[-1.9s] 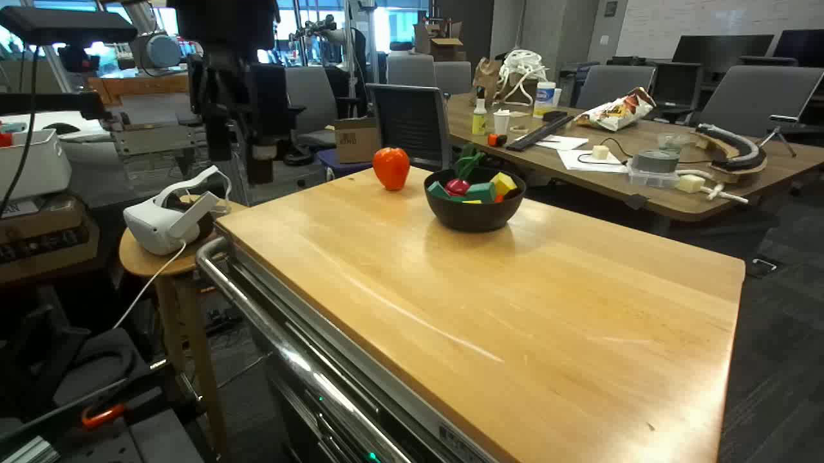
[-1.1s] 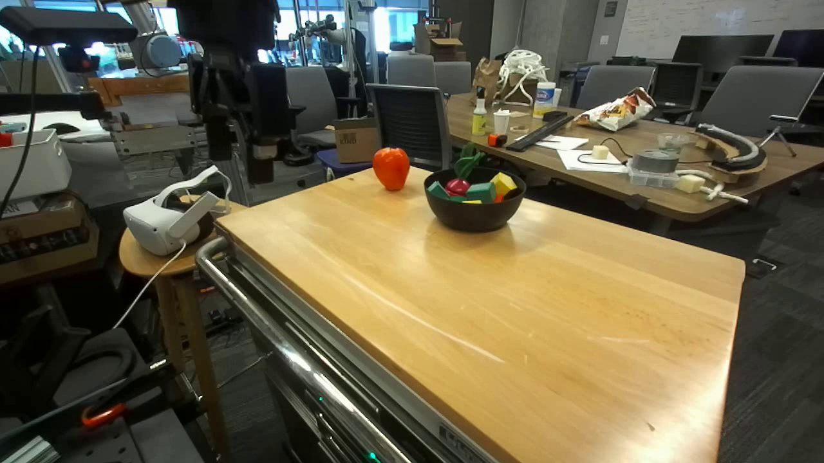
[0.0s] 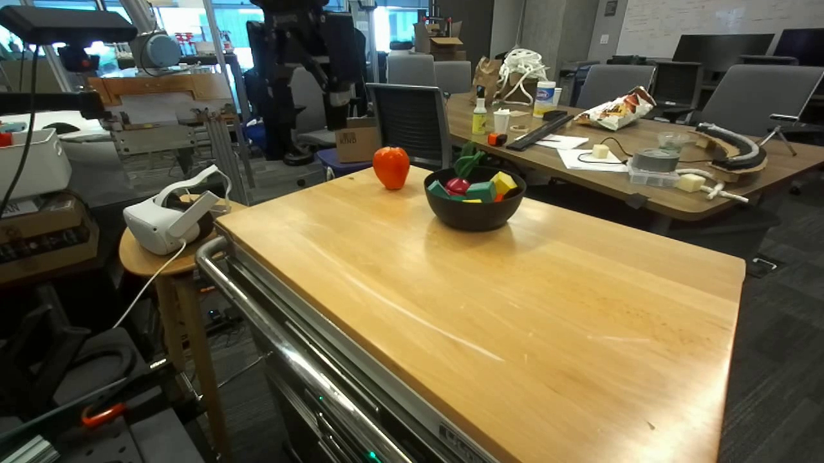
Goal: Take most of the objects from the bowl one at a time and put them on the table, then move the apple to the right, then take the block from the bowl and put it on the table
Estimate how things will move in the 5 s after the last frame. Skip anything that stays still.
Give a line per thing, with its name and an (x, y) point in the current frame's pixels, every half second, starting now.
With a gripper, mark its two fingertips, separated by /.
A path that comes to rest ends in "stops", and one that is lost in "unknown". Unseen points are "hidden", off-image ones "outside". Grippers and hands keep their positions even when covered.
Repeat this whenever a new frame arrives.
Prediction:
red toy radish with green leaves: (461, 179) (461, 179) (461, 179) (461, 179) (461, 179) (461, 179) (462, 180) (464, 177) (517, 134) (580, 119) (574, 196)
gripper: (338, 130)/(291, 123) (404, 80)/(356, 84) (441, 92)/(393, 93) (442, 95)/(395, 96) (471, 136)/(426, 132) (481, 148)/(440, 141) (472, 164)/(455, 161) (470, 164)/(468, 164) (518, 113)/(516, 113) (589, 81)/(587, 82) (586, 170)/(584, 170)

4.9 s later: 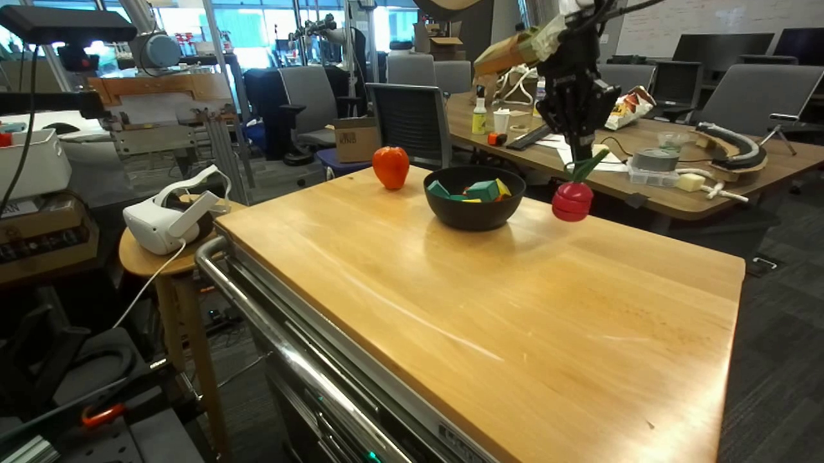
red toy radish with green leaves: (574, 193) (575, 216) stops
gripper: (586, 163)/(584, 162) (589, 186)/(582, 185) (565, 129)/(539, 118) (520, 119)/(483, 104) (553, 118)/(507, 113) (544, 127)/(498, 123) (516, 155)/(464, 146) (507, 168)/(460, 158) (506, 192)/(463, 179) (506, 197)/(464, 184) (497, 201)/(475, 194)

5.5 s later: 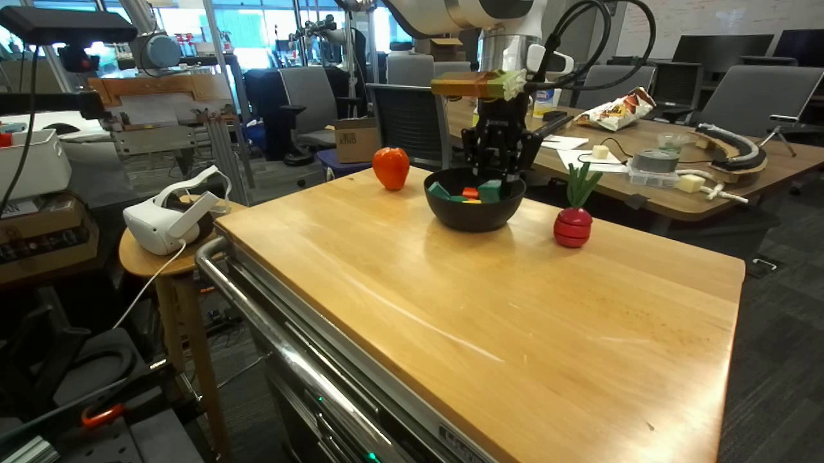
green block: (491, 192) (519, 146) (514, 197) (510, 242) (514, 256) stops
green block: (439, 193) (439, 193) (439, 193) (439, 193) (439, 193) (439, 193) (439, 193) (439, 193) (441, 194) (440, 191) (474, 193)
gripper: (505, 198)/(483, 193) (544, 125)/(520, 120) (534, 189)/(515, 172) (514, 258)/(499, 238) (552, 242)/(517, 207) (522, 146)/(482, 125) (489, 148)/(453, 129) (475, 185)/(444, 163) (459, 209)/(438, 184) (444, 217)/(435, 203) (456, 204)/(449, 193)

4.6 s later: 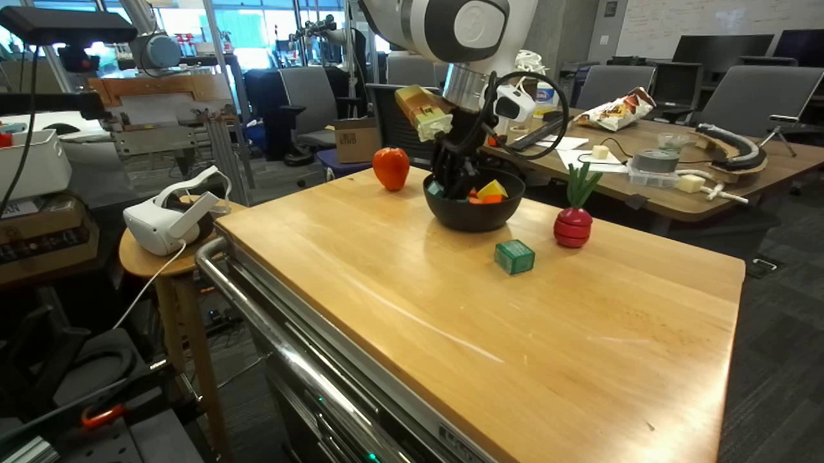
green block: (439, 190) (483, 194) (527, 197) (562, 220) (561, 259) (559, 266) stops
gripper: (443, 215)/(436, 204) (465, 198)/(457, 187) (544, 171)/(532, 159) (577, 253)/(565, 237) (591, 275)/(572, 248) (586, 196)/(551, 168) (495, 137)/(462, 119) (485, 154)/(453, 136) (479, 192)/(449, 172) (510, 197)/(474, 183) (513, 206)/(476, 195)

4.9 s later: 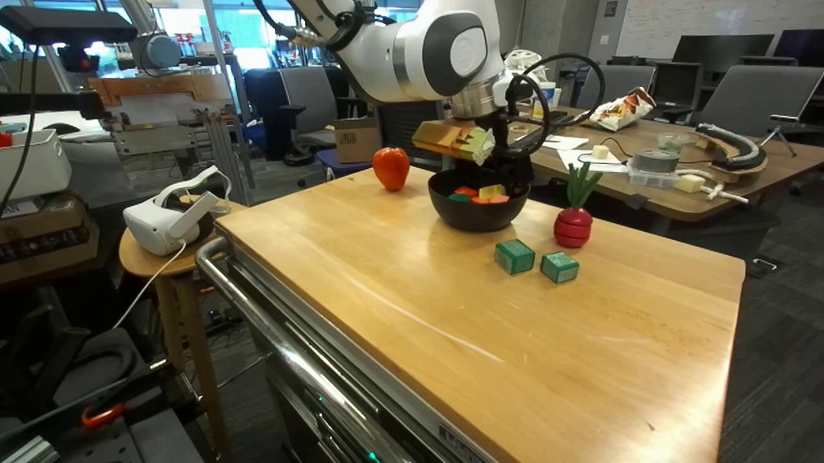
yellow block: (492, 194) (490, 193) (487, 186) (468, 165) (430, 192) (435, 233) (441, 253) stops
gripper: (515, 203)/(478, 192) (508, 209)/(480, 201) (505, 206)/(482, 199) (487, 177)/(462, 169) (431, 213)/(411, 194) (444, 270)/(431, 246) (459, 275)/(444, 237) (498, 237)/(477, 197) (509, 166)/(482, 134) (492, 170)/(468, 149) (490, 192)/(470, 171)

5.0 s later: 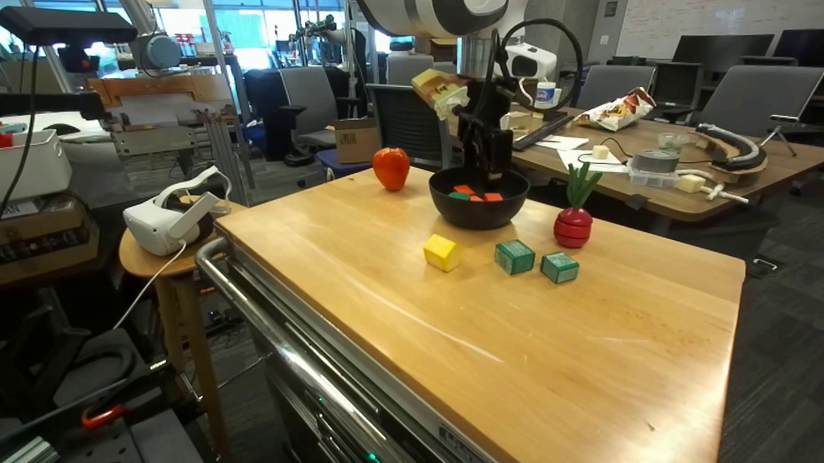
orange block: (493, 199) (493, 199) (497, 195) (493, 195) (473, 207) (456, 224) (447, 259) (433, 271) (426, 270) stops
gripper: (490, 192)/(470, 171) (496, 210)/(480, 190) (497, 213)/(489, 203) (507, 186)/(496, 178) (480, 166)/(464, 159) (459, 239)/(449, 220) (455, 262)/(444, 240) (475, 264)/(438, 230) (504, 149)/(452, 136) (474, 130)/(430, 121) (474, 146)/(430, 136)

